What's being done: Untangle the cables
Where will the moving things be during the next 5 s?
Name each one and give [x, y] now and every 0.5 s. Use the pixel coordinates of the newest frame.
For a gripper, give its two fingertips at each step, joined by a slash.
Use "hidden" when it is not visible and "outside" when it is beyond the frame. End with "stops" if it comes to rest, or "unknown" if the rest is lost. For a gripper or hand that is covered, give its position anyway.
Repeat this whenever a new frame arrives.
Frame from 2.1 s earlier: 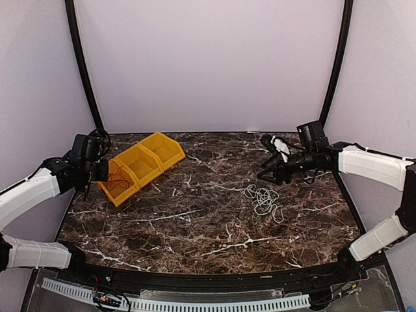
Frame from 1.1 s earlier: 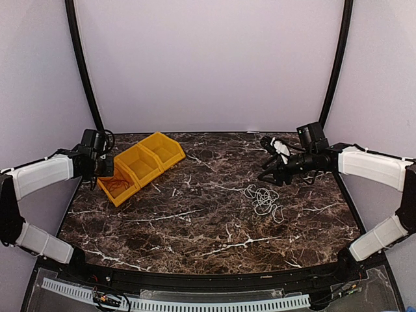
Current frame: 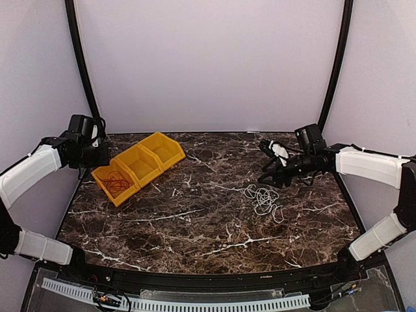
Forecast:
robot's left gripper: [98, 159]/[110, 158] [110, 148]/[120, 146] [156, 175]/[165, 176] [206, 202]/[214, 205] [229, 211]/[236, 212] [235, 211]/[240, 211] [235, 210]/[242, 209] [230, 209]/[238, 208] [236, 208]/[241, 208] [235, 210]/[240, 210] [237, 211]/[238, 211]
robot's right gripper: [259, 180]/[263, 170] [260, 181]/[264, 171] [263, 193]/[267, 184] [267, 200]/[270, 190] [266, 204]/[269, 194] [265, 205]/[269, 195] [265, 205]/[268, 196] stops

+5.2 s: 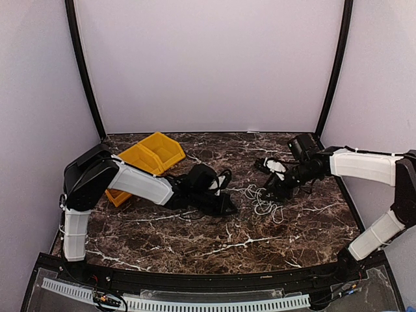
white cable: [264, 201] [265, 204] [266, 204] [264, 205] [260, 205] [257, 205] [257, 206] [258, 207] [264, 208] [272, 207] [279, 206]
dark green cable: [252, 209] [244, 204] [234, 198] [205, 185] [161, 168] [138, 167] [142, 178] [143, 165] [138, 141] [100, 134] [77, 149]
black cable: [261, 208] [261, 208] [261, 208] [259, 208] [254, 208] [251, 208] [251, 208] [252, 208] [259, 209] [268, 208] [274, 207]
robot's left gripper: [236, 211]/[236, 211] [227, 185]/[228, 185] [213, 183]/[214, 183] [166, 149]/[167, 149] [90, 105]/[91, 104] [112, 135]/[113, 135] [122, 150]/[123, 150] [117, 139]/[118, 139] [91, 94]/[92, 94] [62, 71]/[63, 70] [98, 94]/[99, 94]
robot's right gripper: [261, 199]/[265, 187] [234, 209]/[235, 195] [229, 210]/[229, 209] [228, 211]/[229, 208] [228, 210]/[228, 208] [230, 215]/[230, 212] [227, 211]/[228, 204] [232, 213]/[232, 210] [247, 215]/[247, 210] [264, 212]/[265, 207] [269, 211]/[269, 210]

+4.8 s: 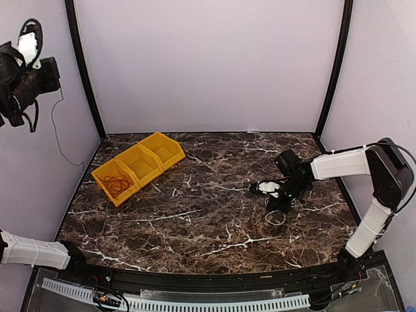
dark green cable: [60, 137] [114, 174] [100, 129] [127, 131] [172, 162] [177, 180] [169, 185] [174, 188] [178, 190] [179, 185] [172, 146]
robot's left gripper: [60, 65]/[61, 64] [122, 127]/[123, 127] [92, 87]/[92, 87] [98, 42]/[98, 42] [160, 153]/[161, 152] [164, 167]/[171, 164] [139, 176]/[147, 173] [159, 202]/[169, 203] [175, 195]/[184, 198] [179, 195]/[180, 195] [159, 139]/[159, 139]
robot's right gripper: [268, 209]/[269, 209] [264, 211]/[265, 205] [249, 204]/[250, 195] [247, 206]/[247, 195] [246, 205]/[246, 193] [215, 201]/[215, 189] [199, 207]/[200, 196] [221, 214]/[221, 201] [252, 198]/[255, 185] stops

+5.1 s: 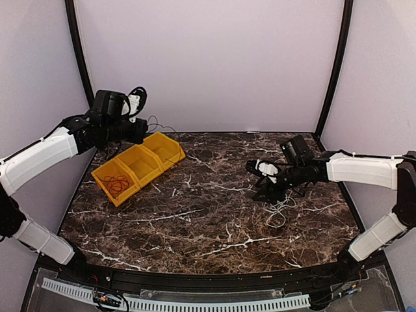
dark green cable: [170, 138] [150, 142] [141, 144] [141, 157] [141, 162] [140, 167] stops
robot's left gripper: [147, 129]/[148, 129] [120, 120]/[121, 120] [112, 118]/[113, 118] [121, 134]/[122, 134] [133, 149]/[134, 149] [138, 161]/[140, 161] [121, 145]/[133, 146] [169, 143]/[179, 147] [243, 197]/[254, 203] [259, 198]/[267, 200] [263, 203]/[264, 204]
robot's right gripper: [253, 198]/[257, 186] [254, 198]/[257, 185] [255, 198]/[258, 185] [256, 196]/[259, 183] [257, 197]/[260, 184] [257, 197]/[261, 184] [259, 195]/[263, 182] [281, 180]/[288, 170] [284, 193]/[290, 183] stops

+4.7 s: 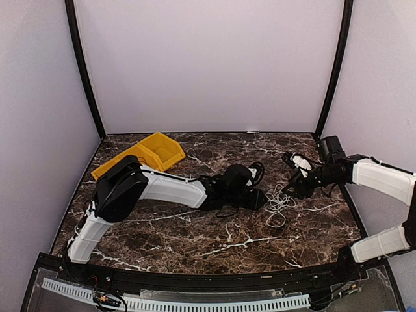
white cable: [278, 204] [268, 206] [255, 216] [247, 221] [239, 212] [238, 209] [245, 209] [252, 207] stops
black cable: [273, 205] [263, 207] [251, 213] [241, 217] [193, 184] [120, 146] [123, 139] [139, 152] [142, 145] [137, 133] [136, 142]
robot's left gripper: [262, 200]/[267, 201] [253, 211]/[254, 211] [236, 209]/[237, 209] [226, 214]/[226, 214] [178, 178]/[179, 178] [103, 118]/[104, 118] [96, 112]/[97, 112] [128, 123]/[129, 123] [127, 120]/[128, 120] [120, 86]/[121, 86] [114, 110]/[115, 110]
robot's right gripper: [283, 191]/[290, 182] [281, 193]/[287, 184] [248, 200]/[252, 188] [245, 215]/[249, 201] [245, 211]/[249, 197] [246, 210]/[249, 197] [251, 208]/[256, 194] [261, 184]/[265, 168] [276, 187]/[282, 173] stops

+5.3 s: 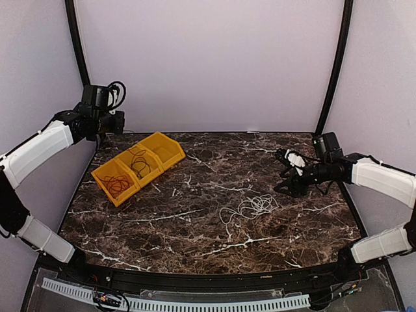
white cable: [253, 207] [253, 207] [253, 207] [253, 207] [253, 207] [253, 207] [253, 207] [253, 207] [244, 202] [233, 196] [225, 192]
black cable: [136, 151] [138, 161] [140, 165] [141, 167] [140, 167] [136, 165] hidden [136, 165] hidden hidden hidden
robot's left gripper: [118, 120]/[119, 120] [129, 138]/[130, 138] [132, 150]/[133, 150] [136, 161]/[137, 162] [126, 155]/[136, 156] [142, 138]/[153, 140] [211, 201]/[220, 207] [219, 212]/[226, 215] [226, 211]/[227, 212] [208, 209]/[209, 209] [134, 131]/[135, 131]
robot's right gripper: [275, 189]/[281, 176] [275, 190]/[281, 177] [275, 192]/[280, 179] [275, 192]/[280, 179] [275, 192]/[281, 179] [275, 194]/[280, 181] [272, 199]/[277, 186] [271, 202]/[275, 189] [258, 219]/[259, 203] [247, 210]/[248, 205] [251, 206]/[251, 201]

